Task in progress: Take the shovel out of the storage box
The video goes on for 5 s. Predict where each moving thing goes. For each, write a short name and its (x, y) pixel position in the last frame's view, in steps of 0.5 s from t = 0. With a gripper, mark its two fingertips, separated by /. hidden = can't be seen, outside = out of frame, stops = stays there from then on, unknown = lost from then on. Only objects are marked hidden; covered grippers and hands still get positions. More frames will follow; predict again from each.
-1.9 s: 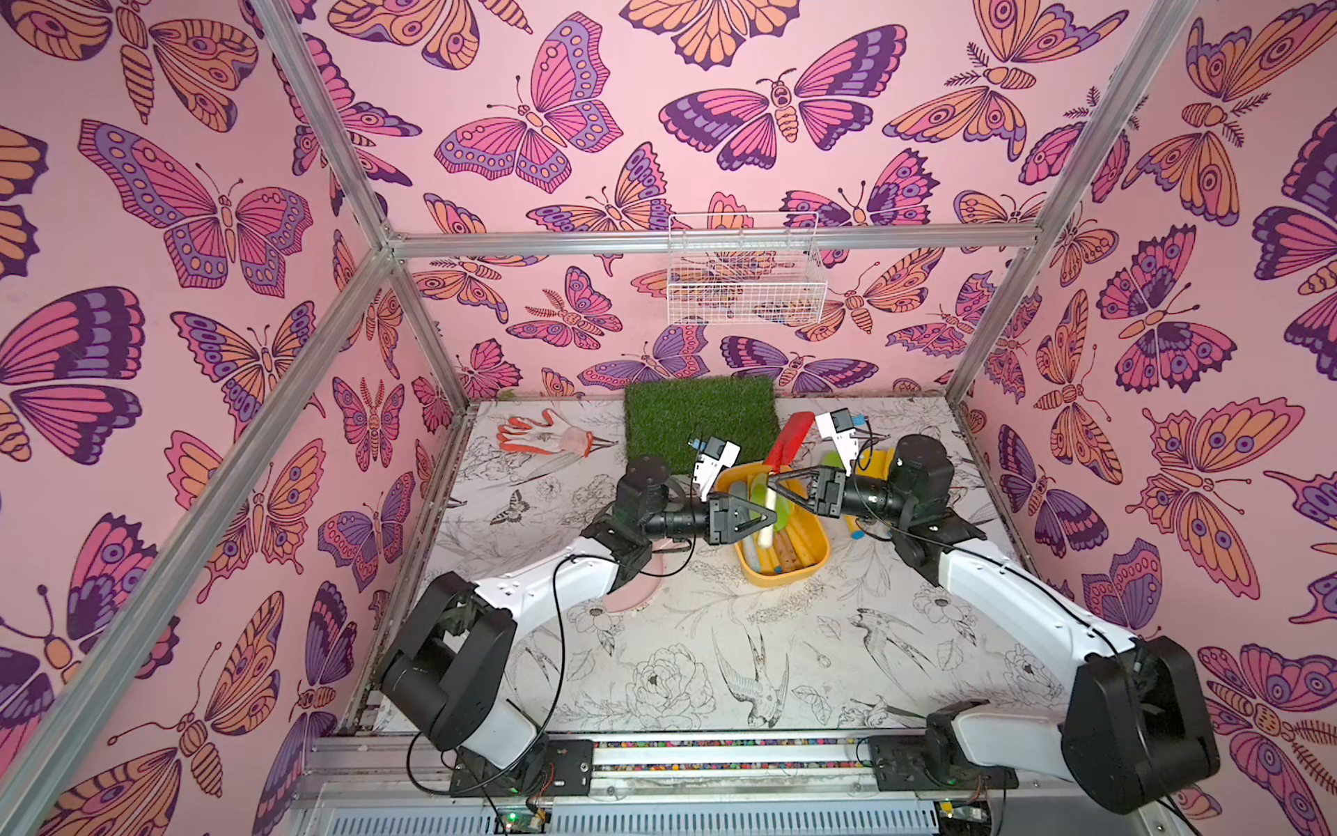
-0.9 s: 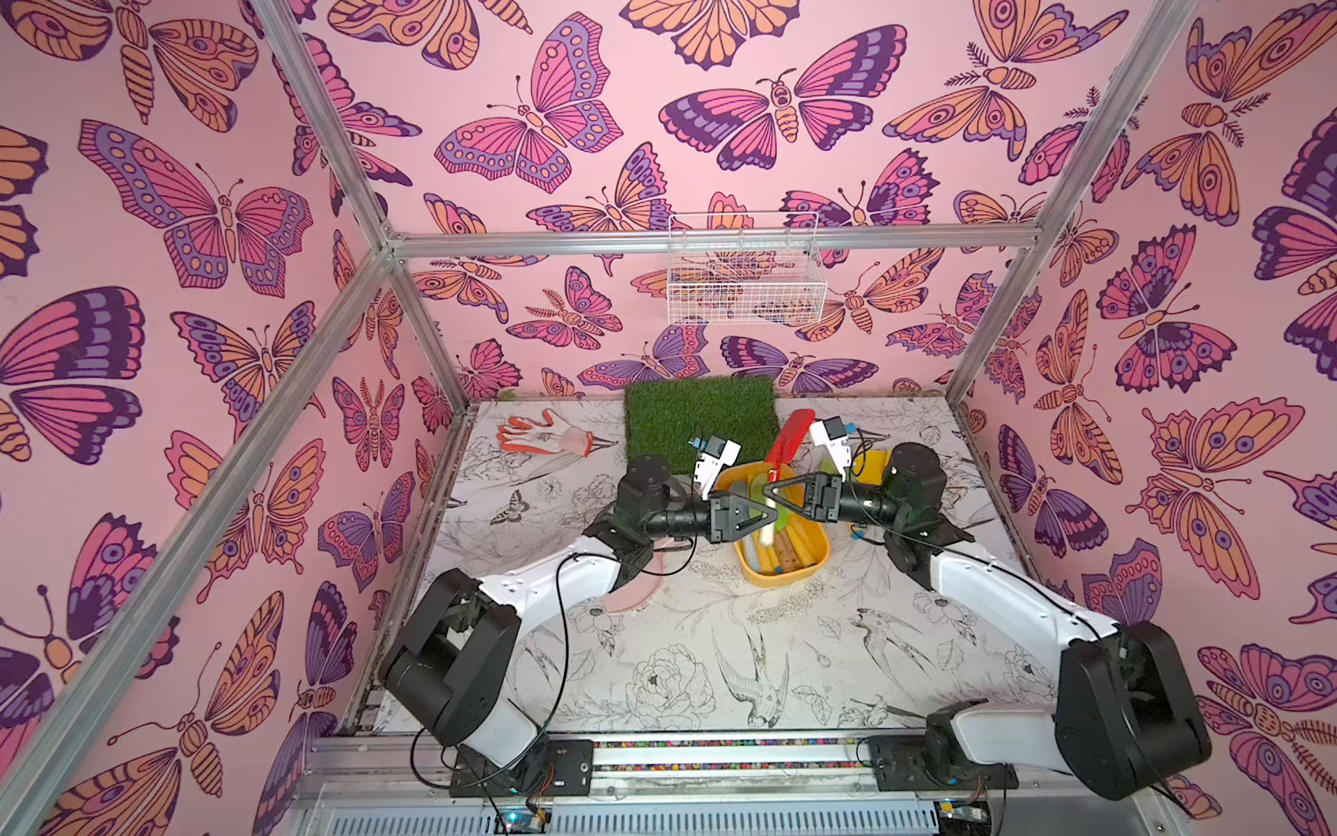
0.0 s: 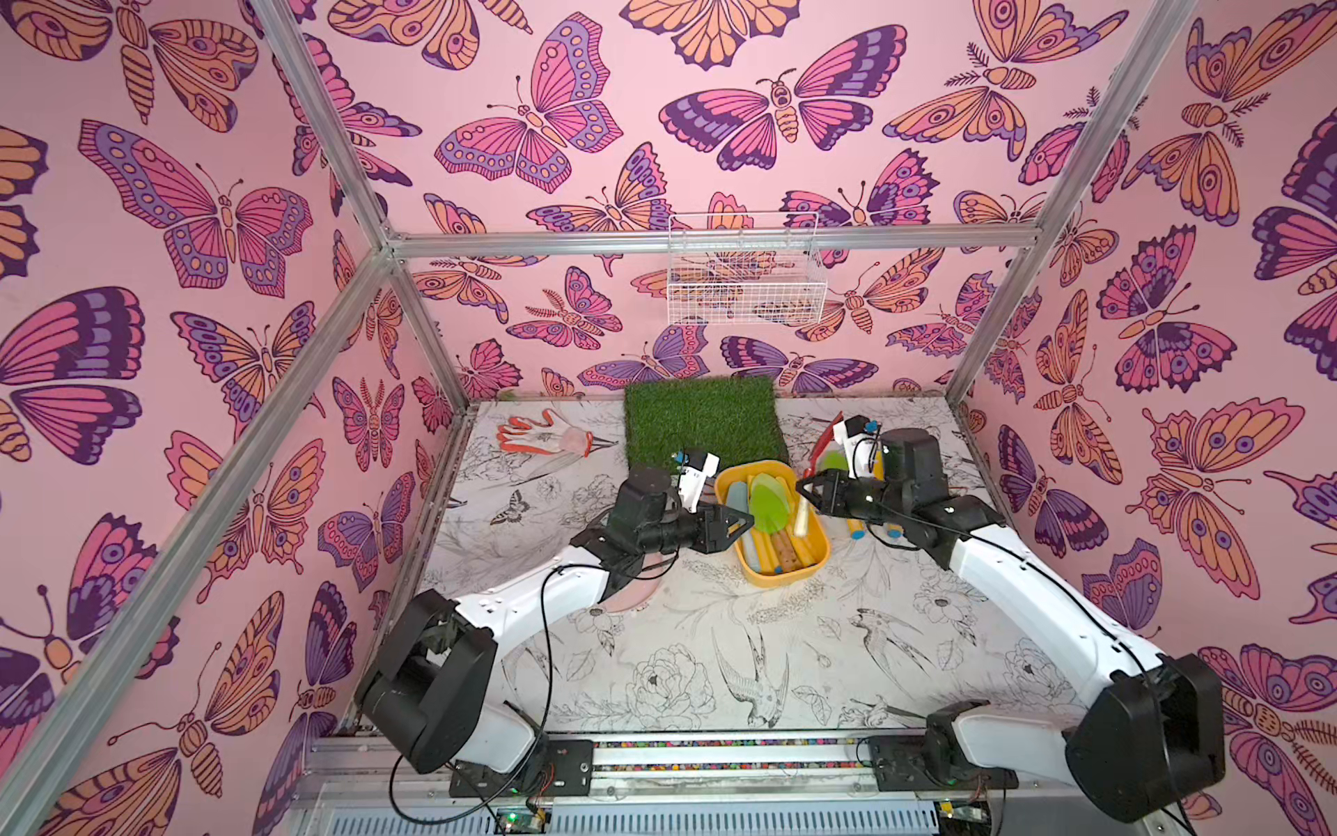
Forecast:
red shovel with wooden handle: (817, 464) (886, 485) (935, 493) stops
robot's left gripper: (738, 517)/(753, 521) (715, 532)/(734, 537) (712, 537)/(733, 543) stops
robot's right gripper: (798, 485)/(804, 486) (876, 493)/(886, 495) (931, 507)/(940, 511) (923, 507)/(933, 510) (918, 511)/(929, 513) (917, 505)/(942, 512) (888, 491)/(913, 497) (809, 500)/(836, 499) (773, 523)/(794, 519) (768, 535)/(789, 531) (770, 546)/(786, 543)

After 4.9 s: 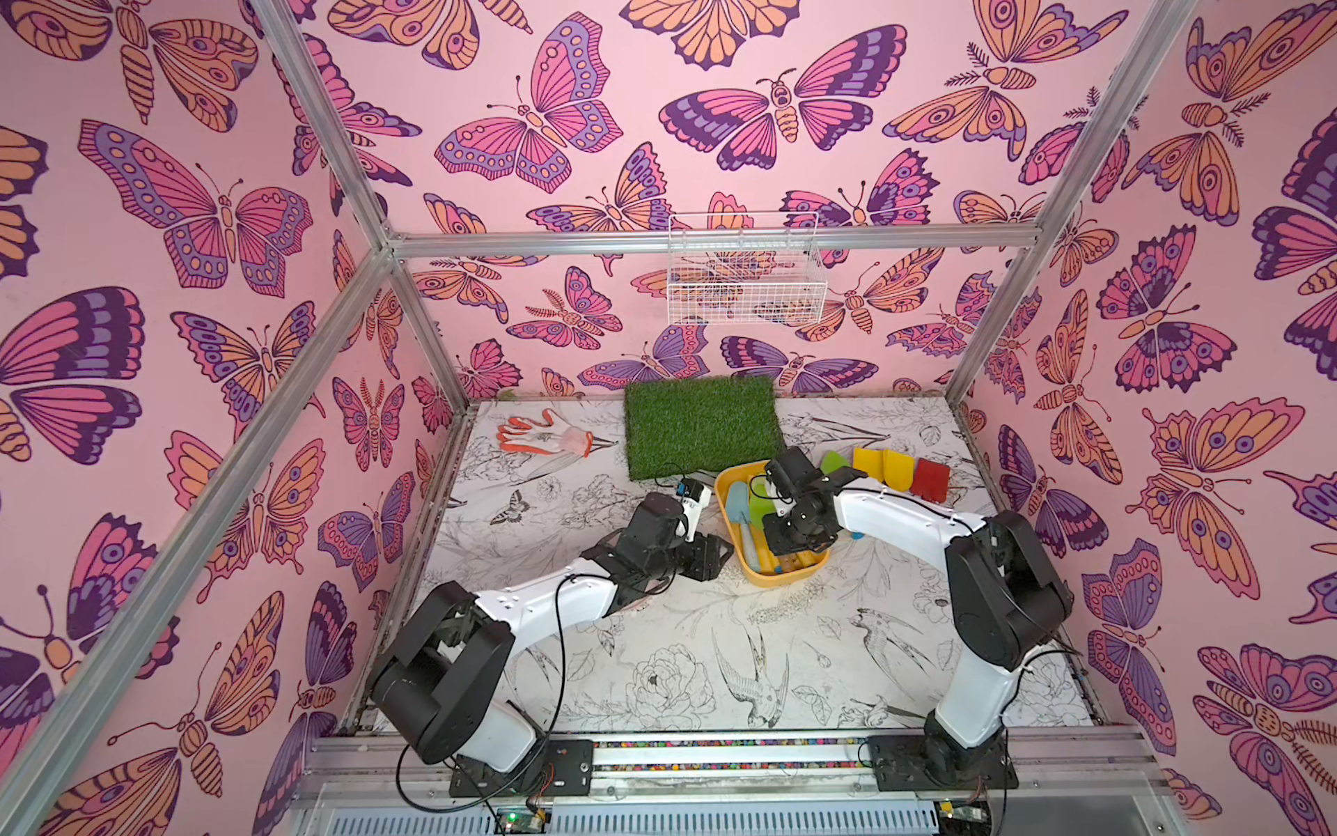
bright green shovel with wooden handle: (773, 522) (773, 520) (775, 510) (790, 508) (823, 531) (850, 550) (848, 568) stops
robot's right gripper: (769, 547)/(787, 543) (774, 545)/(784, 544) (779, 535)/(790, 533) (795, 531)/(806, 530) (822, 559)/(834, 559) (847, 577)/(859, 578) (845, 598)/(857, 600) (839, 594)/(857, 596) (844, 565)/(867, 568) (823, 538)/(847, 540) (792, 515)/(815, 515)

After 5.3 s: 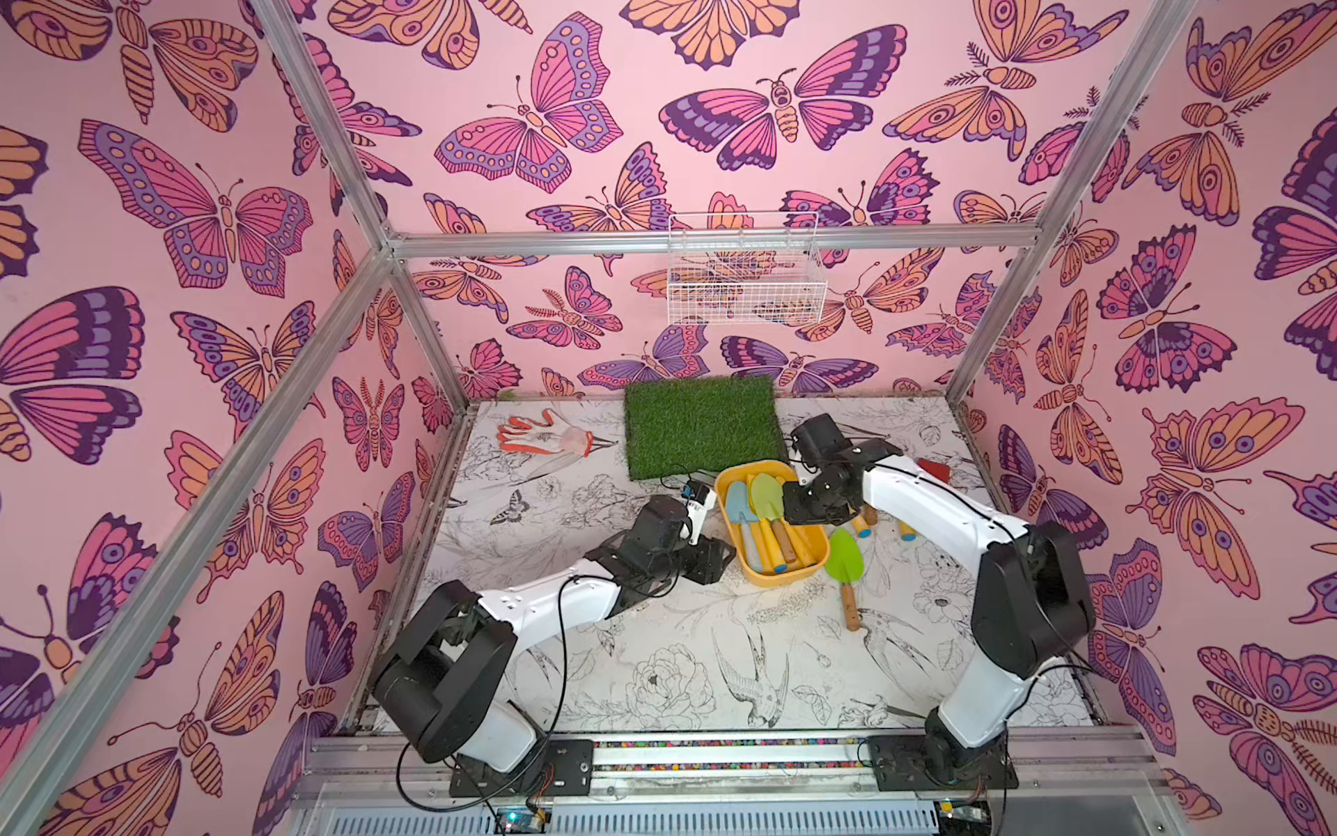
pale green shovel with wooden handle: (775, 512) (775, 512) (775, 512) (776, 512) (777, 510) (780, 501) (800, 505) (841, 539) (878, 574) (888, 587) (881, 587)
robot's right gripper: (785, 517)/(804, 516) (770, 526)/(787, 524) (767, 525)/(781, 523) (768, 527)/(780, 526) (771, 528)/(782, 526) (775, 513)/(786, 511) (793, 510)/(804, 509) (829, 546)/(841, 546) (880, 581)/(893, 583) (878, 597)/(890, 600) (865, 597)/(887, 603)

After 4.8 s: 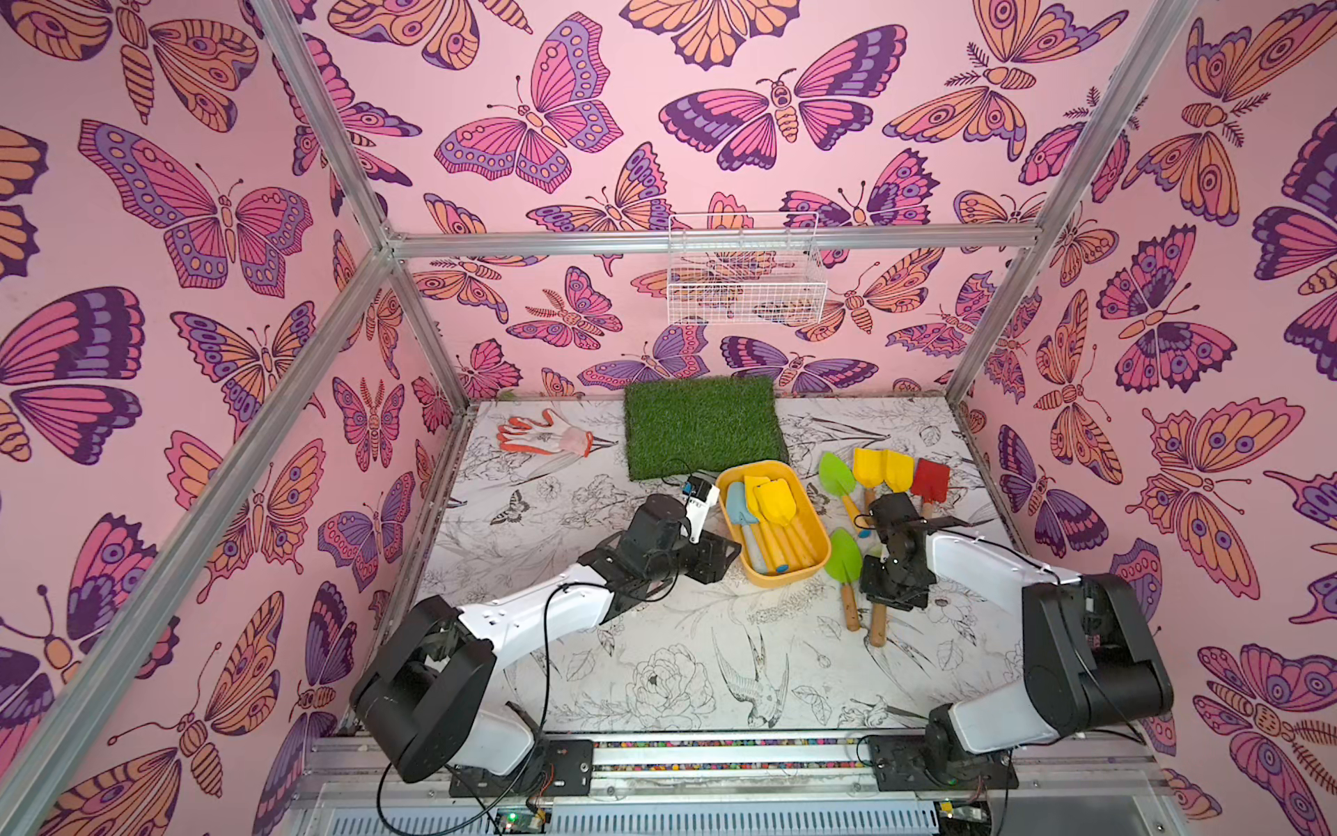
robot's right gripper: (872, 599)/(885, 603) (865, 593)/(890, 600) (872, 576)/(899, 583) (846, 548)/(871, 551) (813, 523)/(839, 524) (779, 522)/(800, 521) (772, 535)/(792, 533) (761, 538)/(779, 538) (754, 537)/(771, 537) stops

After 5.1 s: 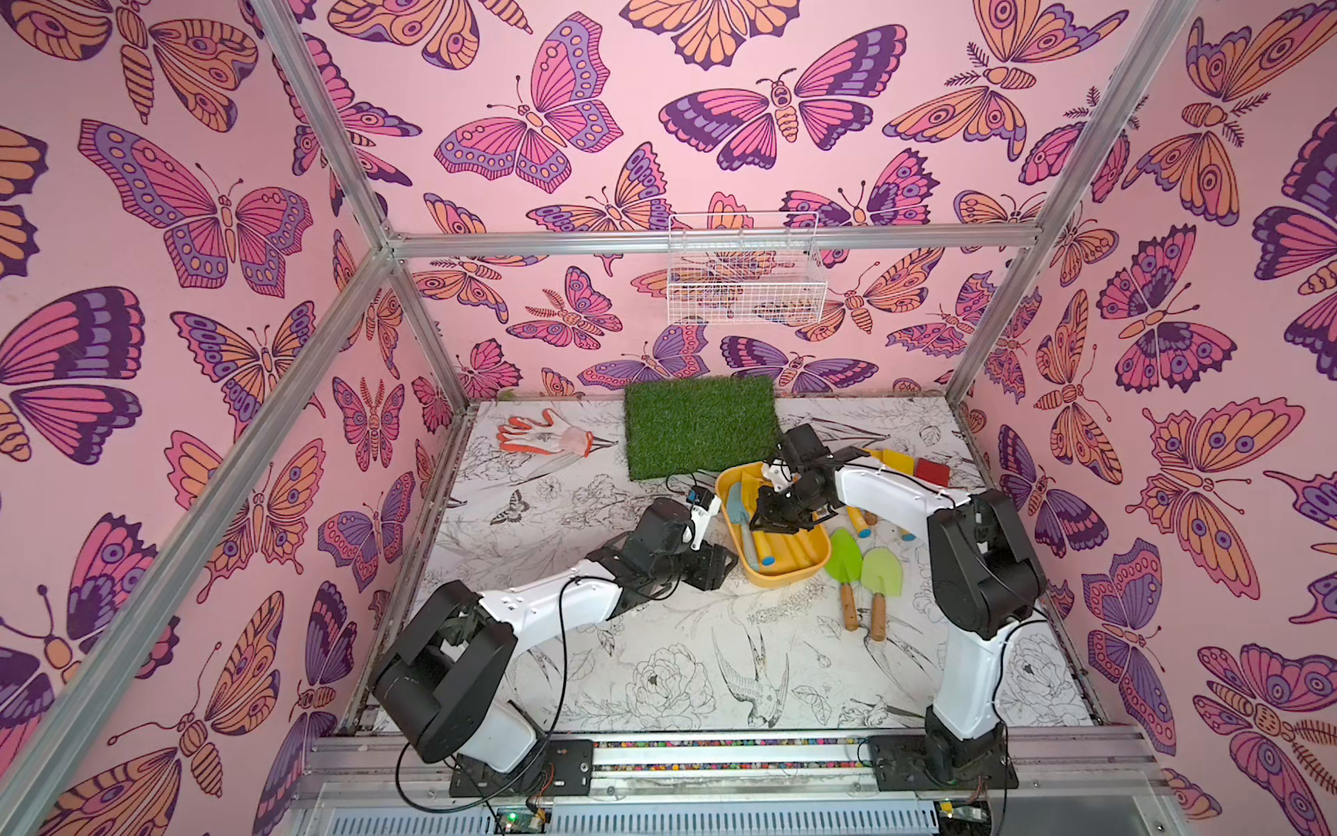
yellow shovel with blue-tipped handle: (758, 510) (757, 505) (774, 506) (824, 536) (876, 570) (907, 592) (911, 596) stops
robot's right gripper: (751, 527)/(759, 529) (746, 520)/(754, 523) (766, 522)/(774, 524) (825, 542)/(836, 544) (887, 588)/(898, 592) (897, 613)/(908, 618) (904, 616)/(915, 621) (900, 617)/(925, 626) (893, 578)/(916, 587) (818, 541)/(839, 539) (784, 526)/(801, 524)

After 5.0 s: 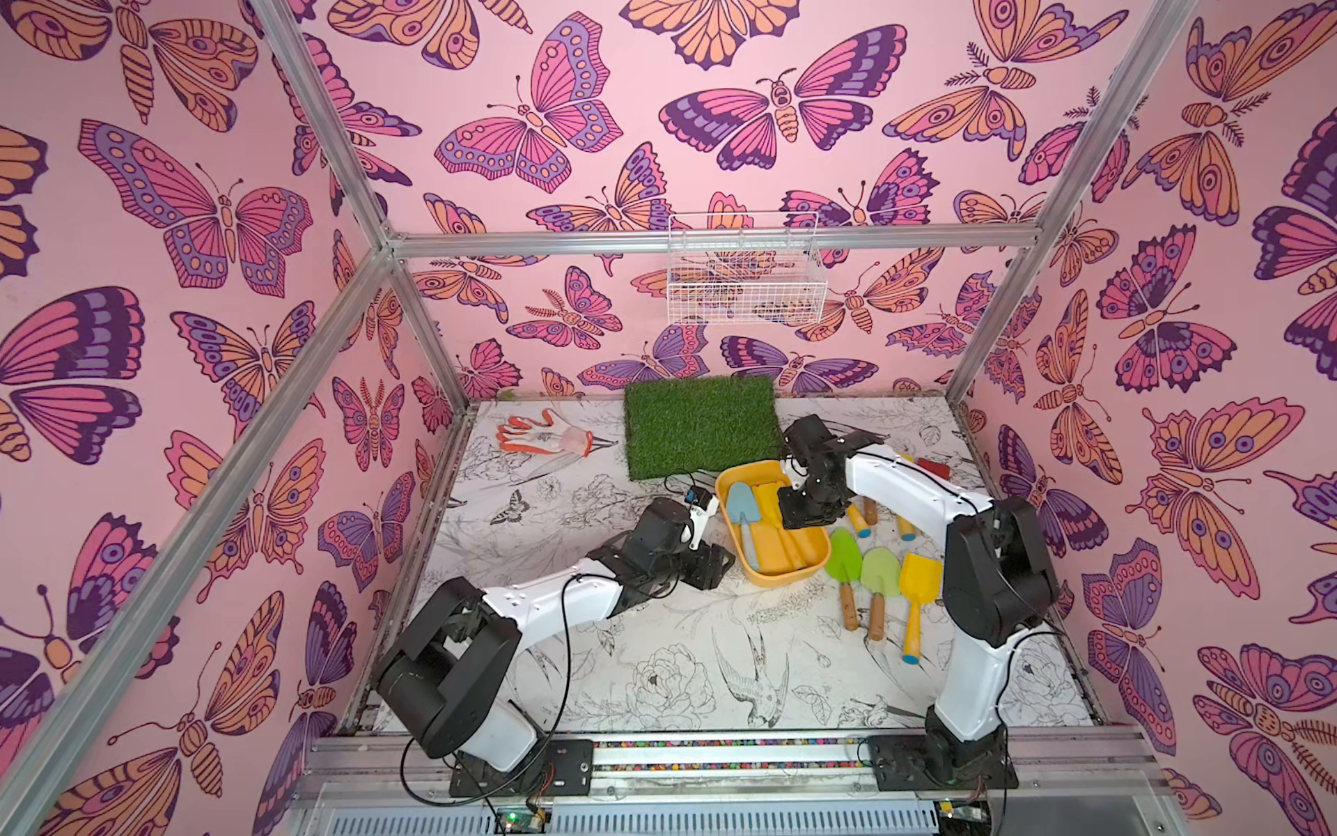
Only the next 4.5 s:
yellow shovel with blue-tipped handle: (779, 518) (779, 518) (779, 518) (783, 511) (813, 511) (858, 524) (916, 555) (948, 565) stops
robot's right gripper: (784, 526)/(801, 524) (772, 531)/(790, 528) (778, 534)/(793, 532) (778, 528)/(787, 527) (786, 513)/(795, 512) (844, 533)/(853, 535) (911, 569)/(921, 574) (943, 576)/(953, 580) (951, 566)/(961, 569) (943, 577)/(953, 580)

